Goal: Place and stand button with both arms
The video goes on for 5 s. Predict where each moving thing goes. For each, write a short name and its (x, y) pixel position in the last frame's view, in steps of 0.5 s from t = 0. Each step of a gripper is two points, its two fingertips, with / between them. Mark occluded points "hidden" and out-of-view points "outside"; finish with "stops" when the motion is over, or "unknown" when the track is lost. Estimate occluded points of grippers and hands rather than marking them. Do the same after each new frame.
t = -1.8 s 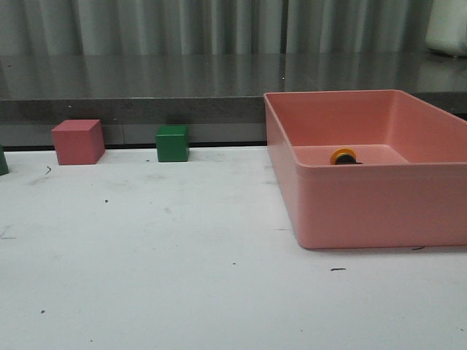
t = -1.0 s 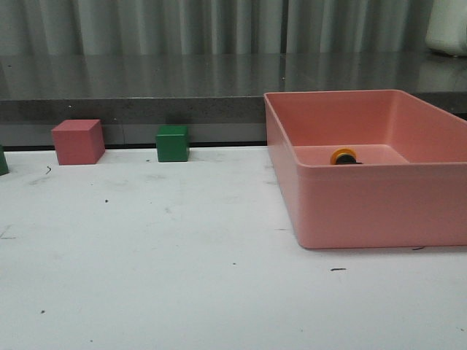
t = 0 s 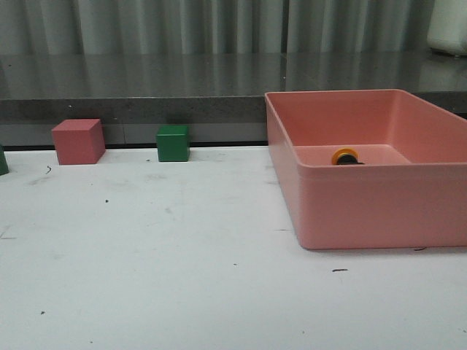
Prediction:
yellow-capped push button: (350, 173) (350, 173) (350, 173) (350, 173) (350, 173) (352, 173) (356, 154) (336, 110) (237, 154) (138, 199) (130, 218)
robot's right gripper: outside outside outside (426, 47)/outside (332, 128)/(382, 134) (328, 165)/(374, 169) (338, 173)/(365, 175) (319, 46)/(348, 51) (119, 83)/(159, 90) (99, 194)/(136, 198) (103, 216)/(150, 219)

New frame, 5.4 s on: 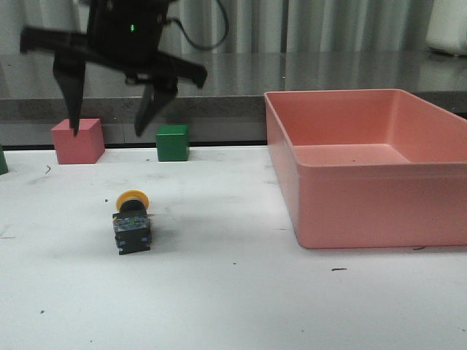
yellow-capped push button: (132, 222) (132, 222) (132, 222) (132, 222) (132, 222) (132, 222) (132, 222) (132, 222) (132, 222) (132, 222) (139, 195)
robot's left gripper: outside outside outside outside outside outside outside/(56, 74) (96, 204)/(161, 188) (107, 230)/(166, 219) (119, 230)/(153, 224) (130, 206)/(158, 202)
robot's right gripper: (78, 118)/(128, 126) (102, 14)/(102, 14) outside outside outside stops

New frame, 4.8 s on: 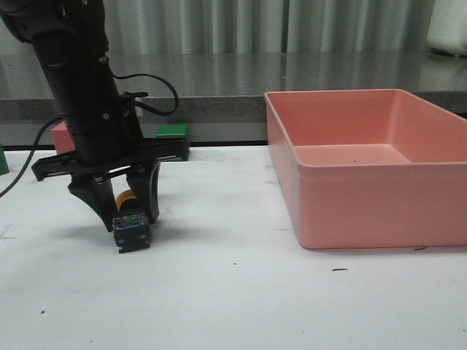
yellow-capped push button: (131, 221) (147, 166) (135, 141) (113, 146) (113, 171) (114, 182) (114, 186) (113, 188) stops
robot's left gripper: (121, 227)/(151, 222) (143, 165)/(170, 161) (130, 136)/(154, 136) (107, 147)/(130, 150) (112, 170)/(135, 174) (114, 187)/(136, 191) (112, 187)/(138, 192) (102, 204)/(139, 214) (99, 136)/(140, 145) (33, 90)/(75, 87) outside

